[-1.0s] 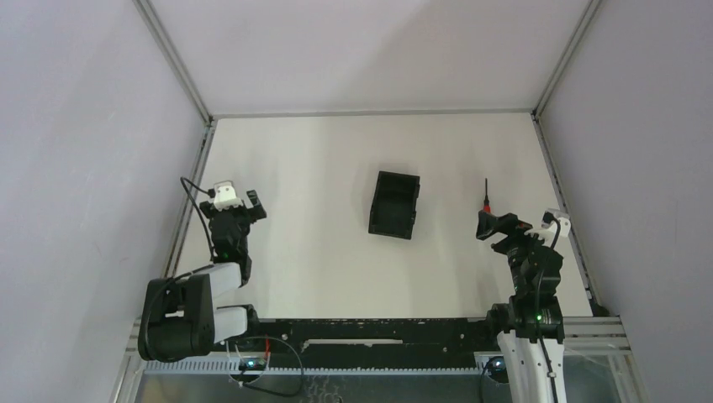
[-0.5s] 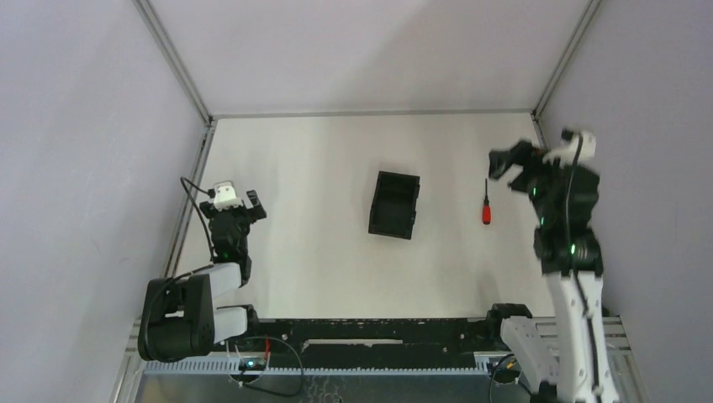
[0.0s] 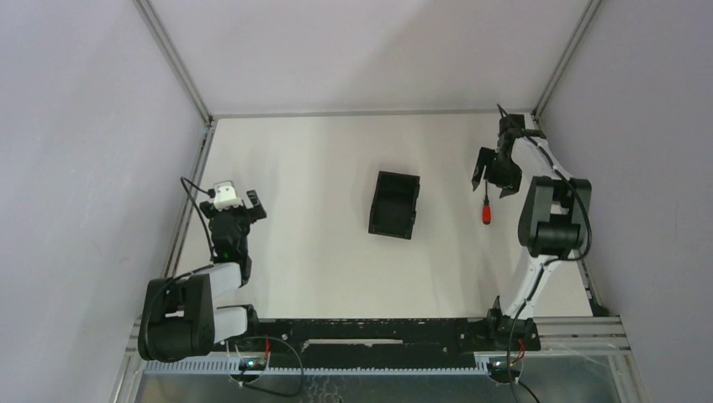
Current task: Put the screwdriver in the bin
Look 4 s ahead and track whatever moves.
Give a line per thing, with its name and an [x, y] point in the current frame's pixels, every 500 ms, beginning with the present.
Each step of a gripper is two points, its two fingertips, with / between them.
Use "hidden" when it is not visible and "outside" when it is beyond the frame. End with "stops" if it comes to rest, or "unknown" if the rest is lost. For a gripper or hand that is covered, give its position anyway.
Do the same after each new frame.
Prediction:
red-handled screwdriver: [487, 203] [488, 203] [503, 169] [415, 172] [390, 191] [395, 208] stops
right gripper: [474, 189]/[501, 197] [485, 200]/[491, 203] [499, 168]/[506, 171] [411, 174]/[419, 173] [387, 192]/[395, 190] [390, 207]/[399, 203] [391, 193]/[414, 190] [437, 197]/[458, 199] [459, 231]/[476, 239]

